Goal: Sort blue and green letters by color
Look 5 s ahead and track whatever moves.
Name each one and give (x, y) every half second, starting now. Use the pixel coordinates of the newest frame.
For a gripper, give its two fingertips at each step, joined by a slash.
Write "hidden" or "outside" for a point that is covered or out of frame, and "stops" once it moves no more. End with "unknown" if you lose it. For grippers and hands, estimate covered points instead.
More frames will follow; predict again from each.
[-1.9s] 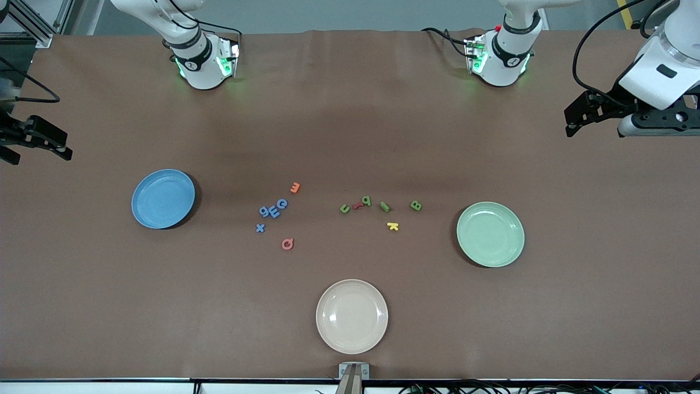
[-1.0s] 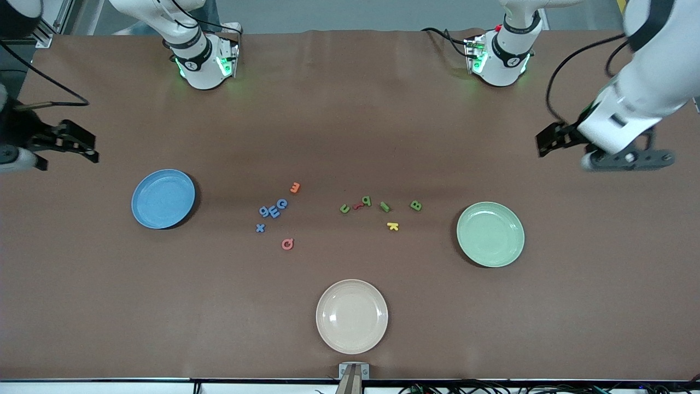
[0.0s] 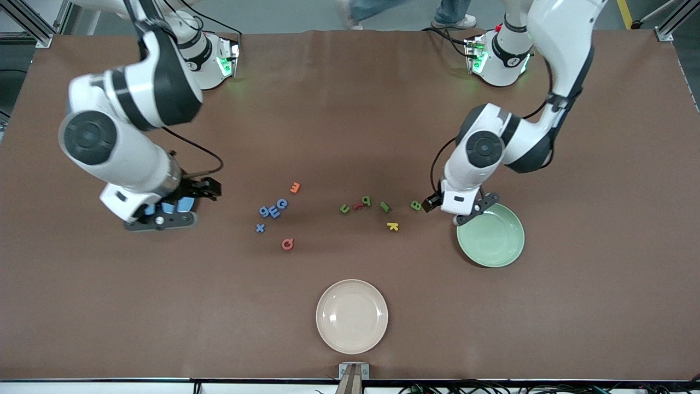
green letter B: (416, 205) hidden hidden hidden hidden hidden hidden hidden hidden (497, 234) (497, 234)
robot's left gripper: (430, 208)/(452, 193) (414, 212)/(428, 196) (412, 214)/(423, 200) (415, 212)/(419, 207) (446, 231)/(451, 226) (492, 237)/(498, 231) (491, 241)/(508, 227) (436, 232)/(457, 213) (391, 216)/(406, 198) (381, 215)/(393, 199) (388, 214)/(390, 211)
robot's right gripper: (176, 200)/(214, 197) (222, 217)/(254, 216) (239, 221)/(268, 220) (248, 225)/(270, 225) (251, 228)/(269, 228) (255, 228)/(265, 228) (255, 228)/(262, 228) (215, 218)/(224, 217) (171, 205)/(179, 203) (154, 199)/(161, 197) (155, 190)/(162, 188)

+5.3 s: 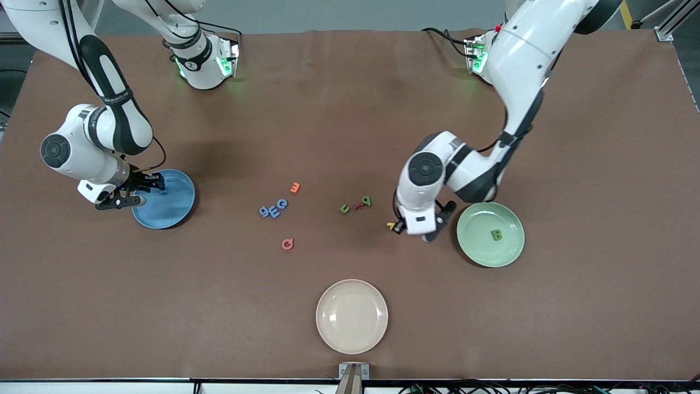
robot's left gripper: (406, 225)/(407, 223) (463, 240)/(465, 238) (489, 240)/(492, 237) (462, 241)/(480, 224) (403, 220)/(423, 201) (378, 214)/(389, 192) (369, 212)/(373, 190) (367, 209)/(370, 189) (366, 206)/(368, 193) (367, 207)/(369, 199) (384, 216)/(387, 207)
robot's right gripper: (150, 190)/(163, 187) (151, 192)/(176, 189) (195, 191)/(219, 200) (231, 190)/(250, 208) (251, 193)/(269, 212) (257, 203)/(271, 217) (259, 206)/(270, 218) (260, 207)/(269, 217) (261, 208)/(269, 216) (261, 208)/(268, 216) (237, 204)/(245, 210)

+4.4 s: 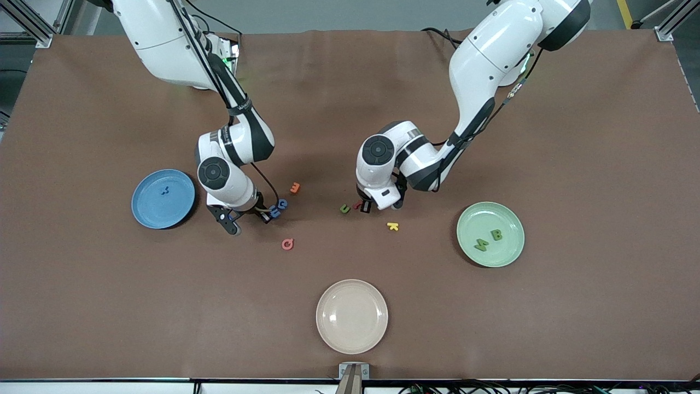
blue lowercase letter g: (264, 211) hidden hidden hidden hidden hidden (176, 196) (177, 198) hidden hidden (177, 198)
robot's left gripper: (366, 205)/(368, 197) (376, 213)/(379, 205) (424, 222)/(428, 214) (470, 231)/(476, 223) (489, 227)/(495, 219) (475, 232)/(492, 214) (418, 224)/(443, 206) (370, 218)/(388, 200) (342, 222)/(353, 202) stops
robot's right gripper: (262, 209)/(268, 216) (246, 206)/(254, 212) (200, 201)/(210, 205) (167, 200)/(177, 201) (162, 196)/(173, 196) (168, 193)/(178, 192) (168, 193)/(181, 192) (166, 192)/(190, 194) (196, 192)/(218, 204) (233, 191)/(252, 208) (255, 194)/(274, 212)

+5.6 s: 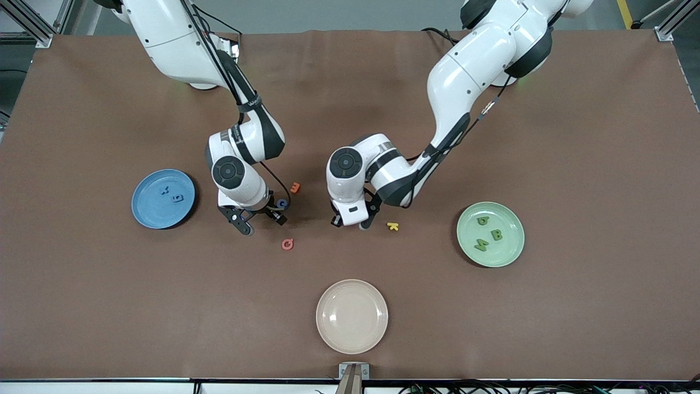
robot's left gripper: (343, 218)/(347, 211) (378, 226)/(383, 218) (435, 234)/(442, 227) (493, 233)/(500, 227) (496, 237)/(503, 231) (498, 239)/(505, 233) (495, 242)/(506, 232) (493, 256)/(516, 237) (517, 257)/(550, 243) (535, 224)/(577, 212) (561, 174)/(605, 165)
robot's right gripper: (264, 203)/(281, 219) (269, 206)/(281, 217) (272, 209)/(280, 216) (270, 209)/(279, 216) (235, 207)/(245, 213) (180, 202)/(191, 205) (143, 205)/(155, 206) (137, 209)/(149, 209) (139, 210)/(151, 210) (139, 209)/(153, 210) (140, 206)/(165, 208)

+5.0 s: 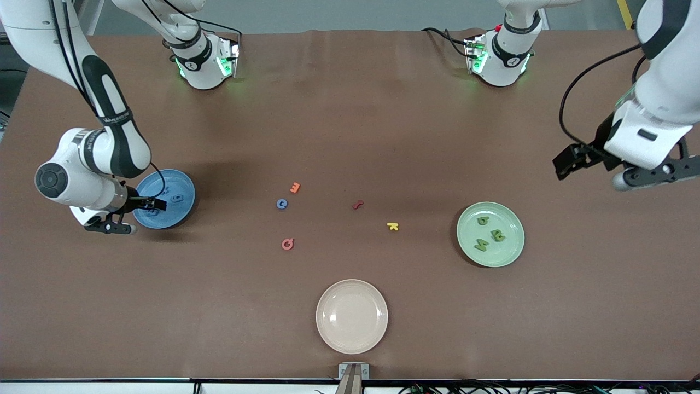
robot's left gripper: (560, 176)/(604, 167) (569, 144)/(614, 135) (572, 142)/(616, 134) (572, 142)/(617, 134) (572, 142)/(617, 134) (572, 142)/(617, 134) (570, 142)/(615, 134) (569, 142)/(614, 134) (565, 142)/(610, 135) (553, 142)/(598, 136) (552, 143)/(597, 137)
robot's right gripper: (139, 206)/(165, 208) (180, 203)/(205, 211) (223, 198)/(247, 209) (253, 201)/(275, 215) (270, 205)/(288, 217) (273, 204)/(287, 214) (275, 203)/(288, 212) (280, 204)/(288, 209) (258, 197)/(267, 202) (182, 204)/(193, 205) (148, 212)/(159, 211)

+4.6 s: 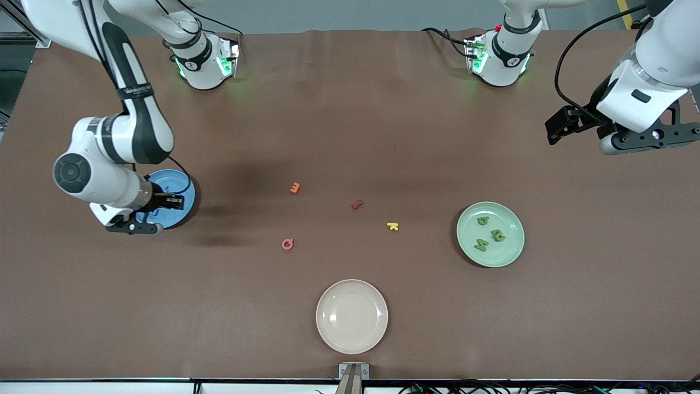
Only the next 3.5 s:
robot's left gripper: (551, 142)/(596, 136) (552, 144)/(597, 138) (556, 146)/(602, 142) (560, 146)/(605, 142) (574, 143)/(620, 140) (575, 140)/(622, 138) stops
robot's right gripper: (170, 206)/(181, 207) (147, 211)/(158, 210) (151, 214)/(162, 213) (147, 215)/(167, 213) (128, 206)/(157, 203) (81, 174)/(116, 172) (42, 144)/(87, 144) (21, 143)/(68, 144)

